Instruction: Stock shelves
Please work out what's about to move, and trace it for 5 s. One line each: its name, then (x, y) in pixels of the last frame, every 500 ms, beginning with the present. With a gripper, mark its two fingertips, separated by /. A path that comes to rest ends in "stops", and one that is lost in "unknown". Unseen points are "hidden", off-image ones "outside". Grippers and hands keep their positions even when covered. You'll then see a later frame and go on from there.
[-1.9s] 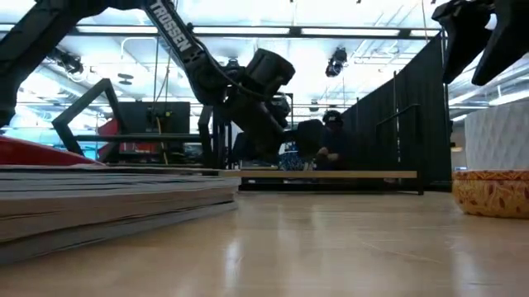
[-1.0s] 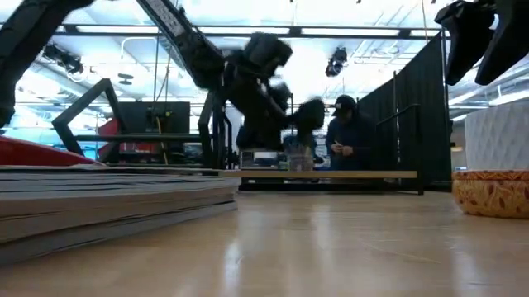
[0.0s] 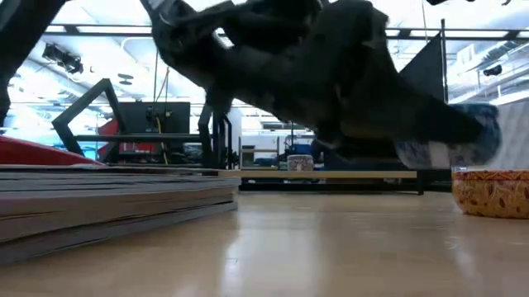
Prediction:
blue patterned tin: (448, 136) (429, 189) stops
purple and white floral tin: (300, 163) (300, 163) (300, 163) (300, 163) (300, 163) (300, 163) (300, 163) (303, 162) (311, 161) (325, 151) (344, 124)
left gripper: (423, 148)/(484, 132) (408, 161)/(455, 147) (360, 114)/(394, 94) (294, 132)/(326, 127) (280, 152)/(311, 153) (281, 164)/(312, 165) (287, 160)/(317, 159) (292, 157)/(321, 157) (298, 162)/(328, 162) (311, 150)/(344, 151) (329, 120)/(366, 123)
right gripper: outside outside (430, 10)/(435, 13) (430, 35)/(436, 37) (415, 46)/(427, 45) (412, 49)/(426, 45) (412, 50)/(427, 45) (412, 50)/(427, 46) (412, 51)/(427, 46) (412, 51)/(427, 46) outside

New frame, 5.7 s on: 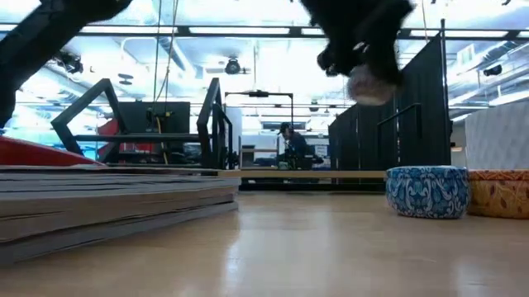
purple and white floral tin: (371, 85) (482, 47) (515, 85) (527, 142) (527, 179) (527, 200) stops
left gripper: (354, 78)/(398, 84) (448, 46)/(500, 35) (482, 81)/(524, 68) (500, 132)/(527, 122) (471, 69)/(511, 58) (399, 30)/(438, 18) (265, 26)/(281, 15) (181, 26)/(185, 14) (146, 46)/(147, 33) (133, 65)/(135, 55) (140, 82)/(142, 72)
right gripper: outside outside outside outside outside outside (442, 13)/(447, 2) (439, 21)/(443, 8) (402, 44)/(406, 31) (412, 54)/(414, 44) (408, 63)/(411, 53)

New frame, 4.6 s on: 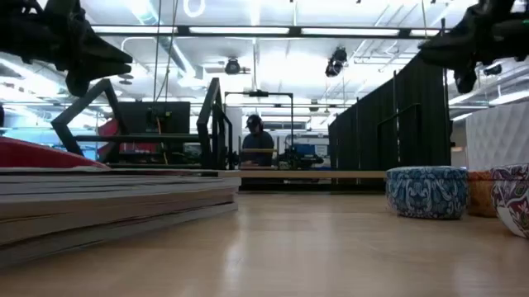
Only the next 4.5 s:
left gripper: (131, 69)/(133, 59) (142, 85)/(145, 75) (145, 89)/(147, 80) stops
right gripper: (417, 55)/(418, 46) (406, 65)/(409, 54) (403, 89)/(405, 81) (404, 87)/(406, 79) (412, 77)/(415, 68) (413, 75)/(417, 66) stops

